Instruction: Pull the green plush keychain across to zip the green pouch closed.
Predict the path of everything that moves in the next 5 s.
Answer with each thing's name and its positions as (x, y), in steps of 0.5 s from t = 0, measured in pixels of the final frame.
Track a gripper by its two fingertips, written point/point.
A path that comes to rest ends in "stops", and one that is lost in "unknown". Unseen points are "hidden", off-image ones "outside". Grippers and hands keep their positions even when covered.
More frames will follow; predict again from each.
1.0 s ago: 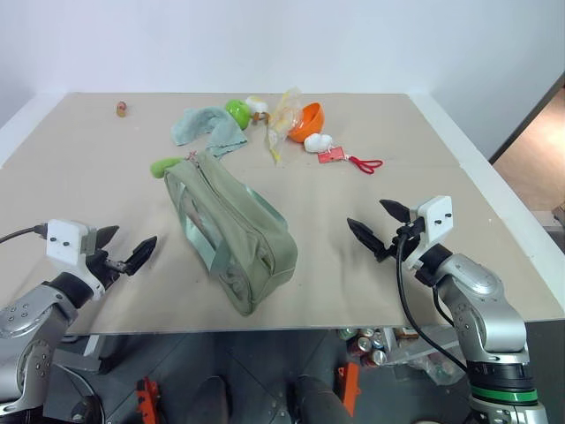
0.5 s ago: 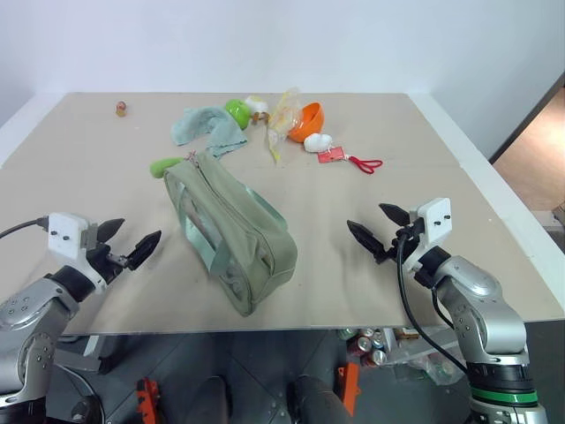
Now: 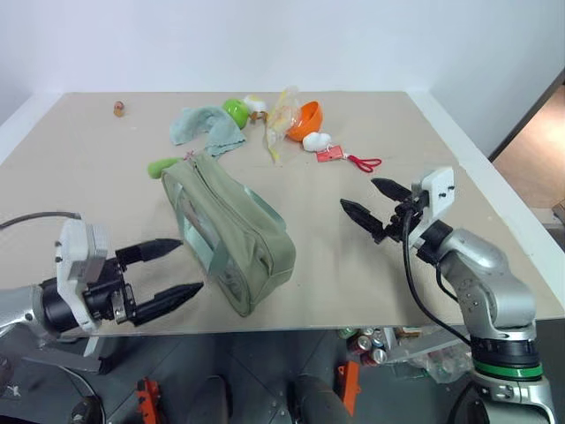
green zippered pouch: (231, 231) (230, 231) (236, 227) (253, 217) (270, 207) (267, 205) (272, 208) (272, 205) (273, 203) (273, 204) (277, 203)
green plush keychain: (169, 166) (166, 166) (169, 168) (179, 176) (190, 183) (185, 185) (192, 186) (192, 186) (190, 185) (198, 174) (245, 114)
left gripper: (183, 242)/(204, 284) (197, 244)/(216, 288) (205, 242)/(223, 286) (214, 235)/(233, 278) (222, 228)/(243, 271) (233, 215)/(251, 258) (232, 214)/(251, 256) (182, 200)/(209, 232) (152, 188)/(180, 211) (189, 176)/(202, 187) (237, 117)/(243, 125)
right gripper: (371, 179)/(340, 200) (308, 208)/(288, 234) (296, 210)/(281, 233) (323, 177)/(310, 203) (350, 144)/(339, 174) (358, 166)/(339, 201) (327, 199)/(320, 207) (325, 189)/(319, 197) (323, 184)/(317, 194) (323, 188)/(317, 198) (328, 192)/(324, 201)

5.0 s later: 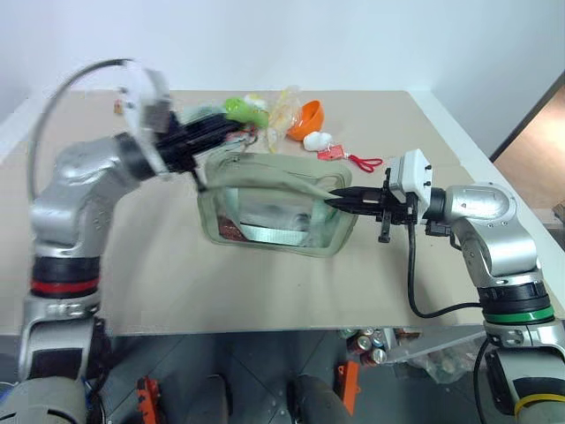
green zippered pouch: (277, 203) (276, 206) (275, 205) (275, 205) (279, 206) (285, 207) (284, 200) (280, 186) (282, 180) stops
green plush keychain: (245, 114) (282, 168) (262, 159) (262, 159) (263, 159) (268, 162) (294, 148) (335, 122) (380, 106) (360, 189) hidden
left gripper: (237, 117)/(243, 125) (282, 168)/(285, 187) (220, 174)/(236, 219) (198, 175)/(227, 198) (215, 188)/(224, 194) (225, 192)/(229, 194) (224, 185)/(230, 187) (222, 173)/(227, 176) (222, 166)/(227, 169) (225, 172)/(230, 175) (204, 165)/(224, 171)
right gripper: (328, 192)/(324, 201) (329, 191)/(324, 201) (326, 185)/(320, 195) (326, 186)/(321, 195) (318, 142)/(306, 172) (284, 135)/(271, 166) (301, 127)/(291, 150) (344, 105)/(335, 120) (389, 95)/(383, 102) (363, 188)/(358, 193) (364, 167)/(353, 179)

